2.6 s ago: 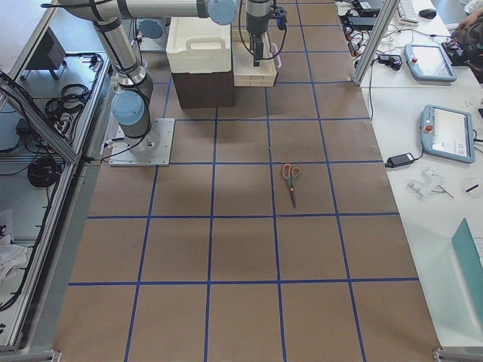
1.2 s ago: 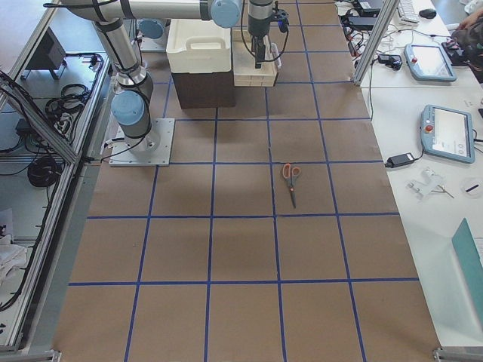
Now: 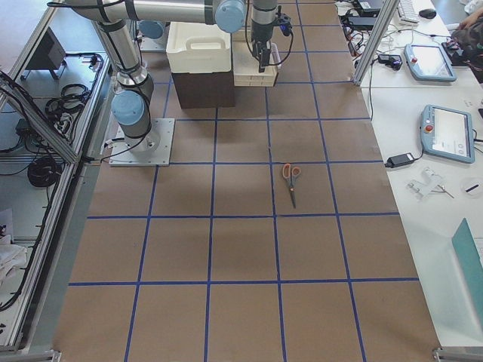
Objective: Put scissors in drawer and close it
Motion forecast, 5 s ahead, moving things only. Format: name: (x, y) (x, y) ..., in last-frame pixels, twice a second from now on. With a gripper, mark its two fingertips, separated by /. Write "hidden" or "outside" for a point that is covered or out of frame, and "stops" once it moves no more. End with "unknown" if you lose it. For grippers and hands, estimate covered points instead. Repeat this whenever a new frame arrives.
robot's right gripper: (255, 57)/(261, 71) (263, 71)/(274, 85) (268, 104)/(286, 117) (278, 140)/(301, 147) (283, 159)/(306, 160) (290, 170)/(311, 166) (290, 177)/(311, 173) (286, 183)/(307, 179) (285, 184)/(305, 181) (288, 186)/(300, 183) (291, 184)/(298, 182)

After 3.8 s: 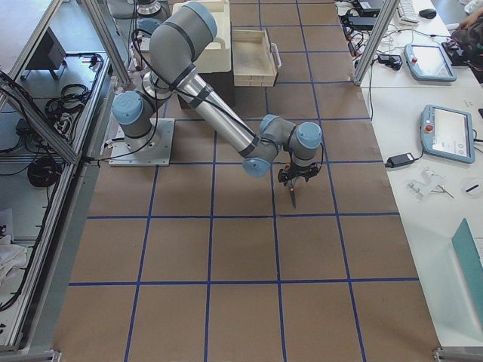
orange-handled scissors: (291, 181) (293, 179) (295, 178) (297, 176) (292, 135) (285, 96) (272, 73) (260, 53) (256, 50) (254, 52) (254, 55)
robot's right gripper: (285, 184)/(305, 180) (286, 185)/(303, 182) (291, 185)/(297, 184) (293, 177)/(299, 175) (290, 140)/(297, 139) (281, 97)/(288, 96) (267, 67)/(274, 66) (257, 56)/(263, 56) (253, 52)/(260, 52) (250, 53)/(256, 53) (249, 55)/(255, 55)

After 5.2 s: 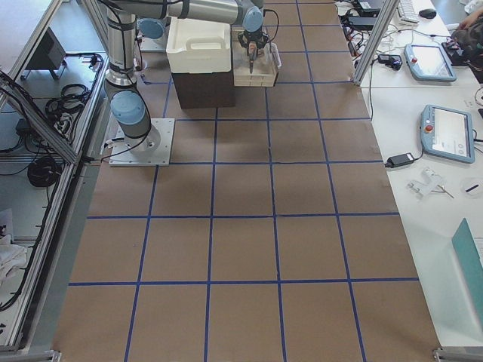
robot's left gripper: outside outside outside/(269, 2) (278, 19)/(283, 29) (290, 35)/(294, 45) (293, 51)/(297, 62) (291, 60)/(294, 72) (283, 65)/(286, 77) (278, 65)/(281, 78) (276, 64)/(280, 77) (272, 62)/(276, 74)
robot's right gripper: (249, 55)/(256, 55) (248, 47)/(265, 49) (256, 34)/(270, 41) (266, 35)/(274, 47) (272, 48)/(276, 62) (262, 54)/(265, 68) (262, 51)/(263, 66) (259, 51)/(261, 66) (258, 51)/(259, 67) (254, 56)/(255, 70) (254, 56)/(255, 70)

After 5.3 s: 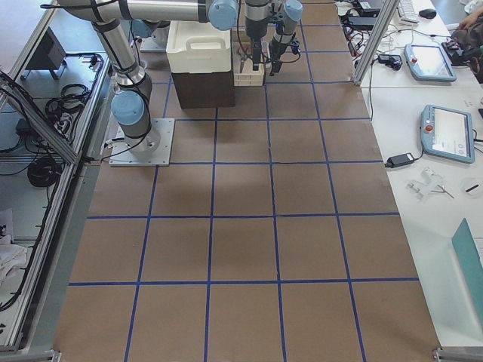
wooden drawer with white handle: (244, 57) (236, 57) (228, 57) (220, 57) (215, 57) stops
robot's left gripper: (268, 62)/(272, 75) (262, 63)/(264, 76) (254, 62)/(256, 75) (247, 61)/(248, 75) (241, 58)/(242, 72) (245, 55)/(246, 68) (261, 33)/(264, 45) (259, 13)/(262, 25) (251, 3)/(255, 14) outside outside

